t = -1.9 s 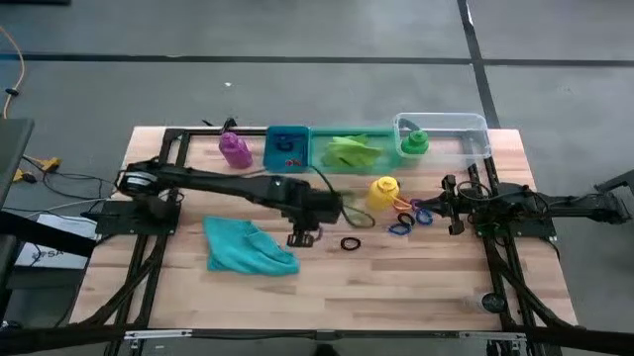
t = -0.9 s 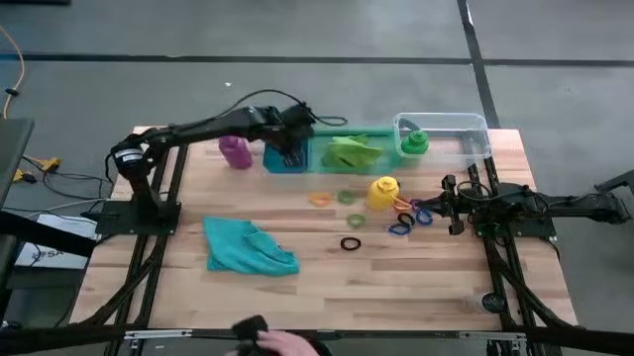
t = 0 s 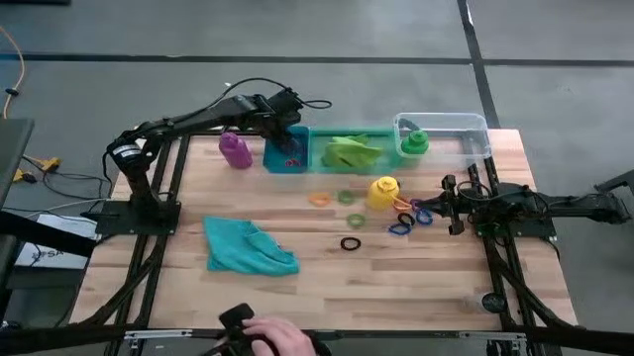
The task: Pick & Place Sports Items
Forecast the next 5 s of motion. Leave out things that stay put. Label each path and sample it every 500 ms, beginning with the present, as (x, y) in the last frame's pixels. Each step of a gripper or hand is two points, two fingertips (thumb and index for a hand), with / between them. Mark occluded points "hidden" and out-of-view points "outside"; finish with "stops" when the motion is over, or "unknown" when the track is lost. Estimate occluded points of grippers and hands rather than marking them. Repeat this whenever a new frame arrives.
orange hair tie: (320, 199) (320, 199) (320, 199) (320, 199) (320, 199) (320, 199) (320, 199) hidden hidden hidden (286, 159)
left gripper: (287, 154)/(295, 145) (291, 163)/(300, 154) (303, 182)/(312, 172) (308, 192)/(314, 181) (313, 202)/(316, 190) (315, 203)/(318, 191) (317, 203)/(320, 193) (317, 198)/(318, 195) (304, 196)/(305, 193) (291, 175)/(291, 171) (284, 161)/(287, 157)
hand on the right: (255, 343)/(244, 330) (274, 354)/(266, 348) outside outside outside outside outside outside outside (252, 354)/(242, 353) (237, 350)/(227, 340)

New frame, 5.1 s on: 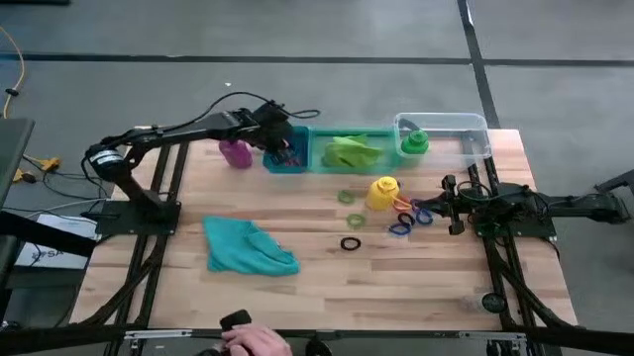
black hair tie: (350, 243) (350, 243) (350, 243) (350, 243) (350, 243) (350, 243) (348, 244) (347, 244) (346, 244) (331, 205) (301, 167)
left gripper: (282, 158)/(286, 154) (282, 164)/(292, 157) (293, 187)/(300, 176) (303, 220)/(308, 208) (319, 236)/(325, 224) (343, 245)/(348, 233) (341, 245)/(345, 236) (340, 244)/(342, 238) (339, 243)/(340, 240) (324, 206)/(325, 202) (295, 169)/(295, 165)
hand on the right: (234, 349)/(224, 337) (246, 354)/(235, 351) outside outside outside outside outside outside outside outside outside

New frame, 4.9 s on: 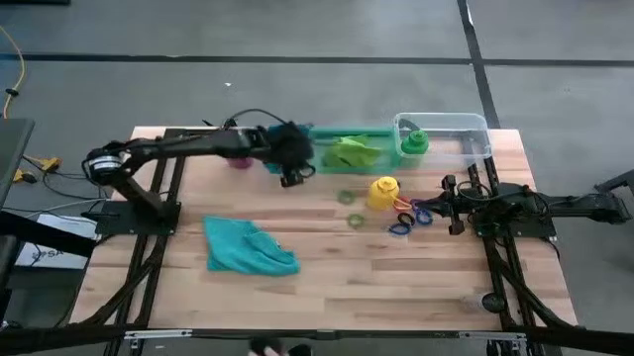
black hair tie: (306, 170) (280, 156) stops
left gripper: (299, 172)/(299, 168) (278, 157)/(278, 153) (272, 158)/(283, 149) (290, 180)/(299, 170) (309, 202)/(315, 191) (327, 222)/(332, 210) (346, 232)/(351, 220) (350, 226)/(353, 214) (349, 224)/(353, 214) (349, 224)/(352, 217) (348, 226)/(349, 223)

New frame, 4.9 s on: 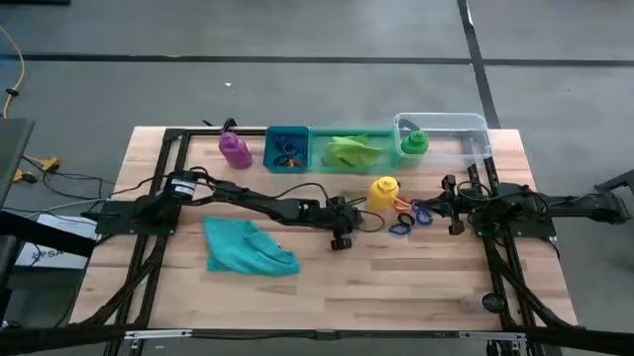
green hair tie: (357, 221) hidden hidden hidden hidden hidden hidden hidden (293, 155) stops
left gripper: (351, 223)/(352, 221) (340, 234)/(341, 231) (329, 229)/(329, 226) (315, 202)/(316, 198) (302, 176)/(303, 172) (290, 164)/(291, 160) (278, 157)/(287, 150) (287, 168)/(297, 158) (312, 192)/(321, 181) (328, 204)/(333, 193) (338, 205)/(342, 193)

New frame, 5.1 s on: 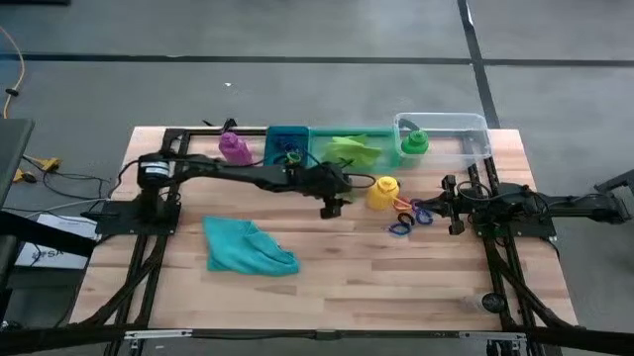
green hair tie: (346, 197) (346, 197) hidden hidden hidden hidden hidden hidden (278, 152) hidden (277, 151)
left gripper: (341, 204)/(344, 192) (341, 203)/(344, 193) (340, 206)/(342, 199) (338, 209)/(340, 205) (332, 205)/(333, 202) (310, 183)/(311, 179) (283, 161)/(284, 157) (275, 154)/(281, 149) (273, 162)/(284, 154) (274, 184)/(283, 174) (272, 216)/(279, 204)

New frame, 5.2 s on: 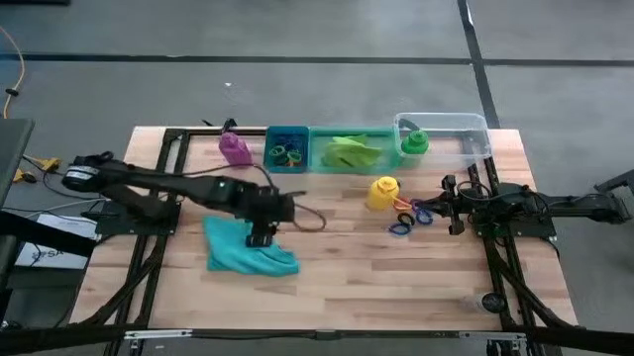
teal cloth: (247, 248) (247, 248) (247, 248) (247, 248) (250, 254) (254, 259) (267, 249) (293, 217) (323, 185) (363, 158) (380, 150)
left gripper: (271, 228)/(277, 216) (253, 259)/(262, 246) (241, 274)/(253, 258) (249, 267)/(258, 251) (248, 263)/(254, 252) (246, 259)/(250, 253) (256, 241)/(257, 237) (280, 202)/(281, 198) (312, 164)/(312, 160) (359, 138)/(358, 134) (378, 129)/(377, 125)

